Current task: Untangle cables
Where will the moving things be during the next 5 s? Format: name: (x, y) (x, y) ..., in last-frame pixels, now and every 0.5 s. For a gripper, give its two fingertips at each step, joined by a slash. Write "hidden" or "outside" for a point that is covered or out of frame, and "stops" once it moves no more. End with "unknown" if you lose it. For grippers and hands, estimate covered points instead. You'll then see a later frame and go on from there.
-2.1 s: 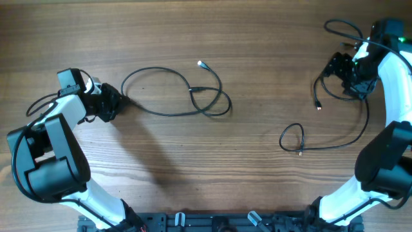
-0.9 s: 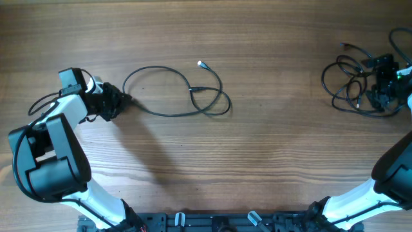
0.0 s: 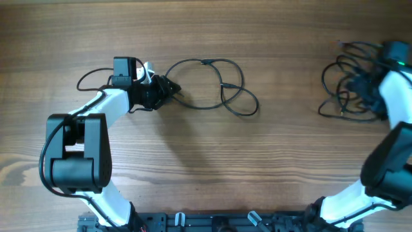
black cable with silver plug: (216, 87) (216, 87) (216, 87) (216, 87) (219, 93) (222, 104) (225, 114) (223, 111) (223, 110) (220, 108) (217, 106)
robot's left gripper: (173, 96)/(181, 88) (172, 96)/(181, 87) (154, 96)/(168, 82) (150, 96)/(165, 83) (170, 83)/(178, 80) (183, 107)/(184, 107) (197, 127)/(197, 127) (192, 136)/(209, 135) (118, 109)/(142, 92) (107, 103)/(128, 83) (107, 103)/(128, 83)
robot's right gripper: (358, 91)/(382, 113) (279, 83)/(309, 89) (220, 121)/(241, 115) (228, 117)/(231, 116) (224, 120)/(227, 119) (212, 126)/(217, 127) (203, 107)/(211, 110) (203, 110)/(213, 112) (196, 114)/(209, 116) (198, 124)/(208, 122) (186, 131)/(194, 126)

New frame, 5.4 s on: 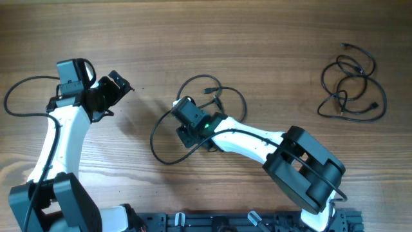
black cable with silver plug: (214, 104) (283, 86) (346, 69) (345, 73) stops
robot's right gripper: (187, 130)/(188, 130) (251, 80)/(251, 80) (341, 58)/(352, 57) (316, 65)/(350, 59) (294, 66)/(327, 59) (294, 66)/(327, 59) (294, 66)/(327, 59) (294, 66)/(327, 59) (318, 35)/(365, 29) (309, 102)/(350, 97) (303, 105)/(345, 102)

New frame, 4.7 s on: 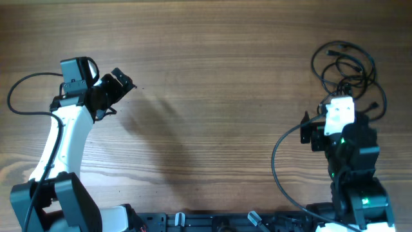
robot's left gripper: (110, 100)/(131, 80) (110, 100)/(131, 80) (110, 100)/(131, 80) (110, 100)/(131, 80) (110, 100)/(131, 80) (109, 98)/(130, 79) (104, 85)/(128, 67) (152, 102)/(181, 94) (156, 123)/(181, 117) (152, 138)/(176, 133) (135, 132)/(162, 130)
robot's right gripper: (307, 114)/(346, 109) (290, 117)/(331, 109) (277, 128)/(312, 114) stops

